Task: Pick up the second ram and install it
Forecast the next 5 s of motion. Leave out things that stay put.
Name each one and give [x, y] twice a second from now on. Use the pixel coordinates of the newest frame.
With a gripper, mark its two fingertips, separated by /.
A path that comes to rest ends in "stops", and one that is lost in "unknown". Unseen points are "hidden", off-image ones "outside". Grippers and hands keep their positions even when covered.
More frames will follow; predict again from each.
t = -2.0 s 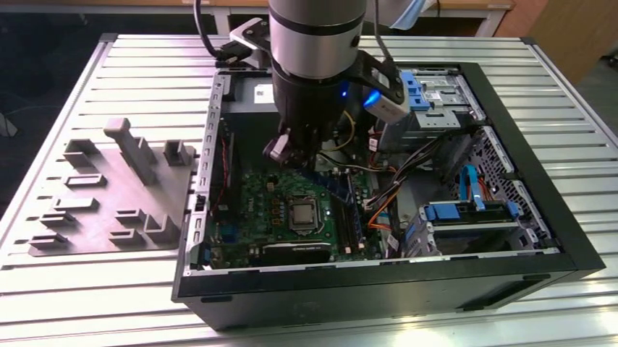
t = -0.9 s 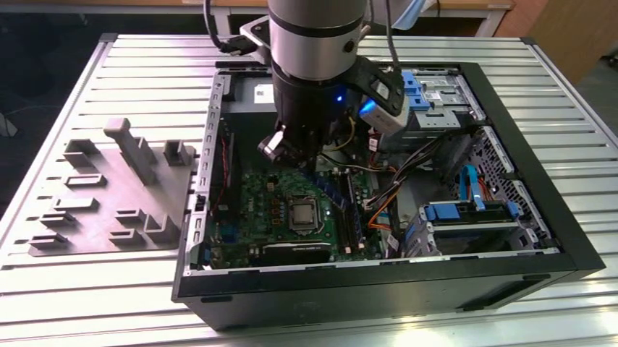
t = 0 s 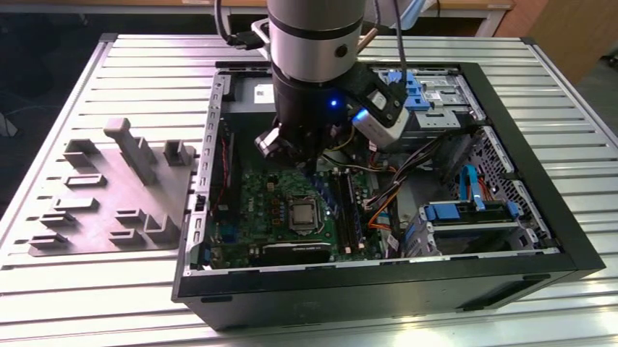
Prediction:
gripper: [308, 172]/[307, 173] [308, 173]/[307, 173] [309, 174]/[307, 174] [309, 174]/[308, 175] [309, 175]/[308, 176] [310, 176]/[309, 177] [311, 177]/[309, 177] [312, 178]/[310, 178] [313, 178]/[312, 179] [315, 179]/[314, 179] [318, 180]/[317, 180]

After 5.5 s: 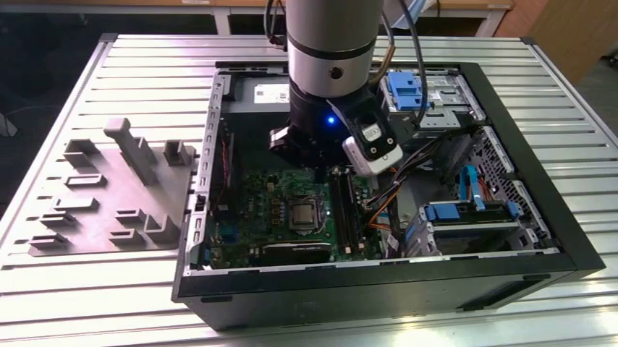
blue RAM stick: [321, 178] [323, 179] [326, 179] [329, 179] [334, 179] [342, 180] [344, 181] stops
gripper: [321, 180]/[320, 180] [324, 181]/[323, 181] [327, 181]/[326, 181] [330, 181]/[329, 181] [334, 182]/[333, 182] [340, 182]/[339, 182] stops

